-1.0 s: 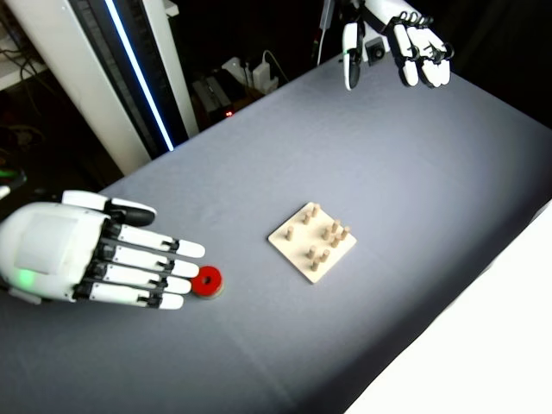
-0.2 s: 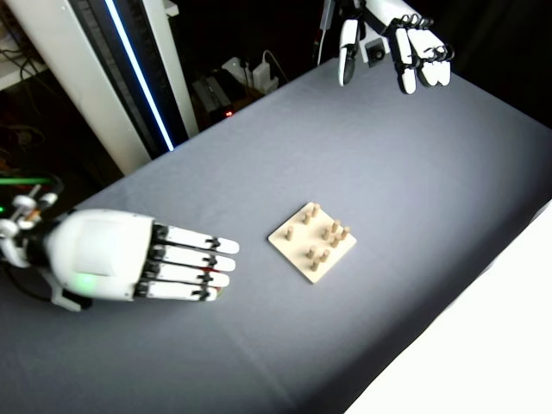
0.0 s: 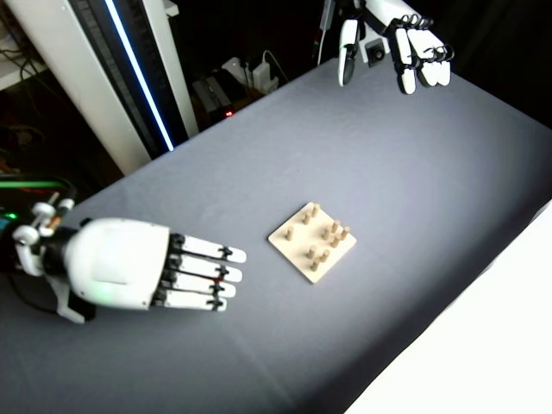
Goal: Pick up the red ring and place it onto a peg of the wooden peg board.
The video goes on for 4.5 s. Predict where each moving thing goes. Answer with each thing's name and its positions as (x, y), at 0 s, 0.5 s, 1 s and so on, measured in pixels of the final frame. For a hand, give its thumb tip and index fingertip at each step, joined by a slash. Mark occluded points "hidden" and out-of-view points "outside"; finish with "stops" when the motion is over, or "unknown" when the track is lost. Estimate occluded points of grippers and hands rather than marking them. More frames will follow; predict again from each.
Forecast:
red ring: (206, 282) hidden hidden hidden hidden hidden hidden hidden hidden (290, 235)
left robot hand: (183, 257)/(246, 256) (193, 271)/(249, 270) (195, 276)/(232, 276) (194, 278)/(219, 278) (210, 262)/(235, 260) (252, 232)/(277, 229) (278, 224)/(302, 219) (280, 230)/(304, 224) (279, 229)/(314, 217) (278, 224)/(331, 203)

